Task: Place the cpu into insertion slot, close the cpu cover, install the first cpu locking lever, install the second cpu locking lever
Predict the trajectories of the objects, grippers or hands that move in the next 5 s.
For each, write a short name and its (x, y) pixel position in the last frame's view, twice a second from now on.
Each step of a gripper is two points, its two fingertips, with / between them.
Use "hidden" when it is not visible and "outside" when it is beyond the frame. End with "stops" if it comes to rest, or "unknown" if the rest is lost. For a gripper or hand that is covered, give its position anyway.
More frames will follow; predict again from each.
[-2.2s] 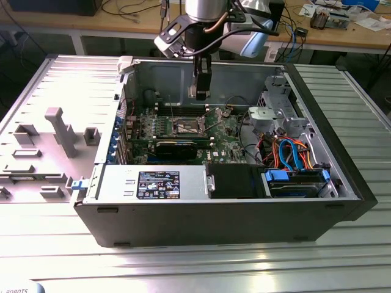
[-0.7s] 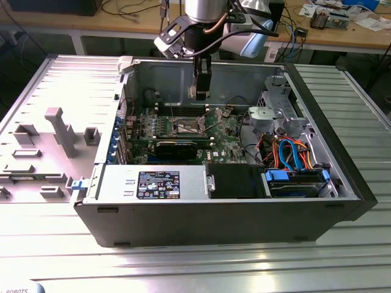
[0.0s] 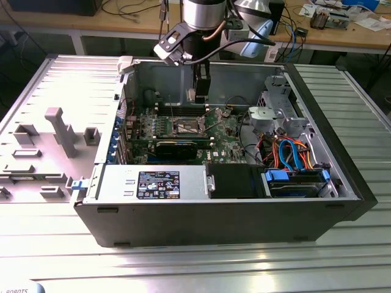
silver CPU chip: (197, 95) (197, 97) (197, 97) (197, 97) (196, 99) (195, 101) (194, 104) stops
gripper: (199, 103)/(197, 91) (198, 104)/(196, 92) (198, 104)/(196, 92) (198, 104)/(196, 92) (198, 105)/(196, 93) (196, 109)/(195, 97) (195, 112)/(194, 100) stops

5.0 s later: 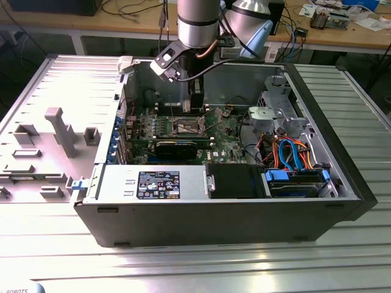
silver CPU chip: (193, 106) (192, 109) (191, 112) (191, 115) (190, 117) (189, 120) (189, 121) (189, 122) stops
gripper: (194, 114)/(193, 102) (193, 117)/(192, 105) (192, 119)/(191, 108) (191, 121)/(190, 109) (191, 124)/(190, 112) (190, 126)/(189, 114) (190, 128)/(189, 116) (190, 129)/(189, 117) (189, 130)/(188, 118) stops

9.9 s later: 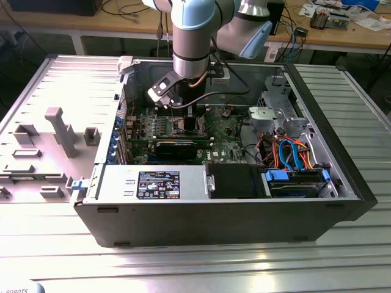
gripper: (188, 133)/(188, 120) (188, 133)/(188, 120) (188, 132)/(188, 119) (188, 129)/(187, 116) (188, 129)/(187, 115) (188, 127)/(187, 119) (187, 125)/(187, 121) stops

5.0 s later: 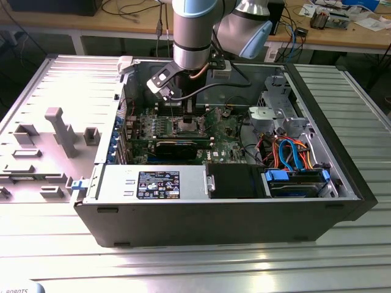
gripper: (187, 122)/(187, 122) (187, 122)/(187, 122) (187, 121)/(187, 121) (187, 120)/(187, 120) (187, 120)/(187, 119) (187, 119)/(187, 119) (187, 119)/(187, 118) (187, 118)/(187, 118) (188, 117)/(187, 117) stops

